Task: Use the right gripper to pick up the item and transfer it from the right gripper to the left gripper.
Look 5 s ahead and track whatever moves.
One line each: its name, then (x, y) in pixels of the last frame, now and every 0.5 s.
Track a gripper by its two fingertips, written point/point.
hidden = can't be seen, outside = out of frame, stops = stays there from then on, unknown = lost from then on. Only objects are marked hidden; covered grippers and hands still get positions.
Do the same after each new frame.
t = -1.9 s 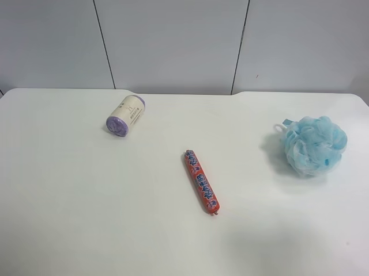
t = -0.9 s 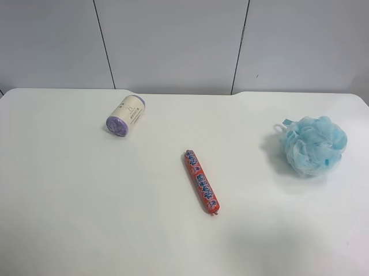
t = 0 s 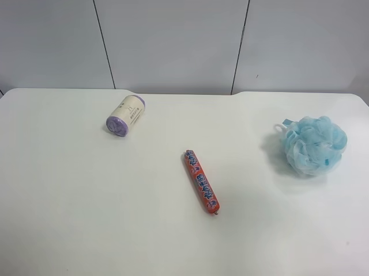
light blue mesh bath sponge: (315, 145) (315, 145) (315, 145) (314, 150) (310, 147) (324, 114) (257, 119) (194, 124) (149, 130) (121, 137) (114, 141)
right gripper: outside (323, 113)/(368, 112) (307, 130)/(359, 131) (293, 153)/(340, 150) (305, 149)/(317, 147) (321, 115)/(329, 114) (260, 125)/(266, 120) (205, 135)/(209, 125) (170, 144)/(172, 130) (151, 152)/(151, 135) (145, 154)/(146, 136)

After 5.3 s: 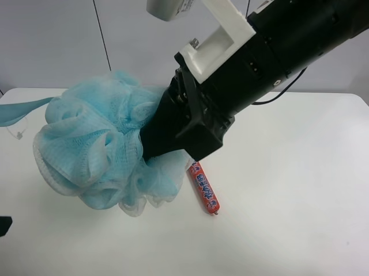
light blue mesh bath sponge: (111, 142) (97, 130) (90, 127) (93, 123) (103, 123) (110, 124) (115, 125) (120, 126) stops
left gripper: (12, 220)/(0, 144) (35, 179)/(17, 103) (78, 178)/(48, 96) (94, 167)/(76, 117) (93, 159)/(86, 135) stops
right gripper: (142, 155)/(143, 136) (126, 144)/(127, 123) (112, 141)/(113, 123) (106, 138)/(108, 122) (97, 137)/(112, 110) (128, 146)/(150, 103) (191, 162)/(209, 107) (254, 178)/(269, 110) outside outside outside

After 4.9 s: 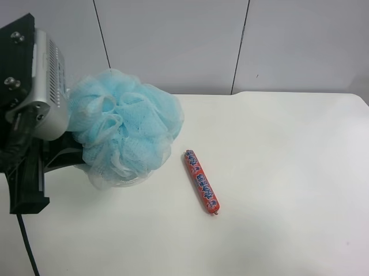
light blue mesh bath sponge: (120, 128) (121, 126) (120, 124) (92, 128) (66, 147) (55, 154) (56, 158) (58, 162) stops
left gripper: (92, 158)/(87, 137) (92, 156)/(88, 136) (95, 156)/(91, 135) (86, 147)/(85, 133) (68, 151)/(69, 142) (60, 154)/(61, 145) outside outside outside outside outside

